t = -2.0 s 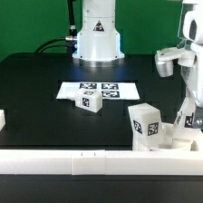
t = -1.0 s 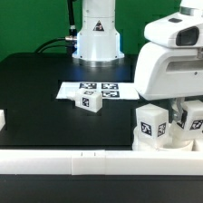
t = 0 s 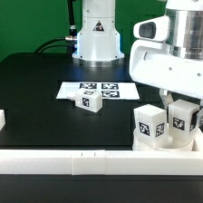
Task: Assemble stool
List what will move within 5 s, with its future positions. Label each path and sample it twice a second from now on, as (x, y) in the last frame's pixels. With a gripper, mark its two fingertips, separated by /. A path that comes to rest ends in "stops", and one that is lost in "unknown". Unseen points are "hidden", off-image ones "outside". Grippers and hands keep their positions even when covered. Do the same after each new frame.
white tagged stool leg: (151, 128) (148, 127) (147, 128) (147, 128) (147, 128) (147, 128) (147, 128) (147, 128) (144, 126) (141, 123) (143, 122)
white tagged stool leg: (183, 123) (180, 123) (179, 123) (179, 122) (179, 122) (178, 122) (177, 122) (177, 122) (177, 123) (180, 123) (184, 122)
gripper: (174, 117)/(193, 123) (177, 115)/(184, 123) (171, 110)/(190, 124) (163, 100)/(201, 107) (163, 104)/(201, 100) (166, 107)/(193, 98) (171, 108)/(181, 95) (175, 121)/(174, 108) (171, 118)/(176, 111) (168, 116)/(186, 113) (175, 112)/(197, 115)

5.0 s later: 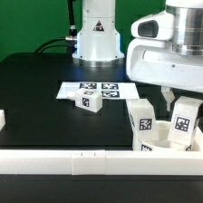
white round stool seat: (163, 141) (162, 141) (162, 141) (161, 142) (161, 142) (161, 142) (161, 142) (161, 142) (161, 142) (161, 142) (161, 137)
white tagged stool leg: (143, 122) (140, 122) (144, 125) (145, 126) (145, 126) (145, 126) (145, 126) (145, 126) (145, 126) (146, 125) (142, 117)
gripper: (175, 112)/(197, 115) (179, 111)/(197, 117) (194, 111)/(198, 120) (193, 111)/(198, 125) (185, 99)/outside (180, 99)/outside (176, 102)/outside (194, 106)/outside (194, 122)/(192, 107) (187, 127)/(190, 117) (176, 121)/(191, 117)

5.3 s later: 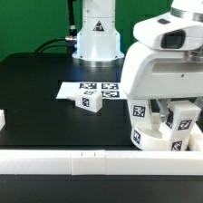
white round stool seat: (160, 134) (162, 137) (163, 139) (163, 140) (163, 142) stops
white tagged stool leg: (140, 111) (144, 109) (149, 108) (153, 108) (158, 110) (162, 112) stops
white tagged stool leg: (180, 122) (167, 124) (155, 126) (148, 127) (146, 126) stops
gripper: (169, 121)/(188, 120) (158, 122)/(180, 127) (147, 123)/(165, 132) (141, 120)/(152, 131) (137, 115)/(150, 130) (127, 86)/(145, 102) (119, 82)/(141, 94) (113, 80)/(147, 88) (102, 81)/(138, 83) (98, 85)/(133, 83) (87, 88)/(113, 80)

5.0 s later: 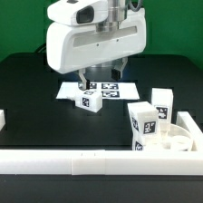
white tagged stool leg: (87, 100) (87, 100) (87, 100) (87, 100) (87, 100) (87, 100) (87, 100) (87, 100) (86, 100) (89, 88) (101, 68)
gripper: (87, 88)/(113, 80) (89, 92)/(110, 85) (90, 95)/(110, 88) (101, 98)/(121, 91) (92, 91)/(111, 84) (87, 93)/(107, 86) (85, 95)/(104, 88) (77, 101)/(97, 94) (81, 100)/(95, 96) (88, 84)/(98, 81) (86, 66)/(98, 64)

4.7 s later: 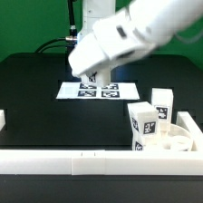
white tagged stool leg: (94, 75) (105, 64) (130, 45) (149, 34) (161, 34) (172, 34) (173, 53) (175, 81) (175, 95) (174, 104) (173, 111)
gripper: (89, 68)/(100, 65) (100, 60)/(113, 58) (109, 37)/(125, 35) (149, 22)/(169, 18) (127, 23)/(147, 21) (161, 27)/(184, 25) (156, 54)/(178, 51) (160, 72)/(182, 69) (159, 95)/(180, 91) (160, 95)/(181, 91) (159, 103)/(180, 99)

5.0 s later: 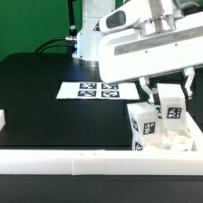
white round stool seat: (163, 143) (162, 143) (157, 143) (160, 142) stops
white tagged stool leg: (161, 112) (160, 112) (156, 112) (159, 111) (161, 111) stops
white tagged stool leg: (145, 126) (144, 126) (140, 126) (142, 124) stops
white tagged stool leg: (173, 111) (181, 115) (177, 120) stops
gripper: (159, 103)/(180, 99) (168, 108)/(189, 104) (165, 114)/(185, 111) (168, 115)/(188, 112) (163, 116)/(196, 111) (161, 93)/outside (161, 92)/(201, 84) (158, 96)/(191, 87) (159, 106)/(179, 95) (172, 113)/(188, 101) (168, 121)/(190, 110)

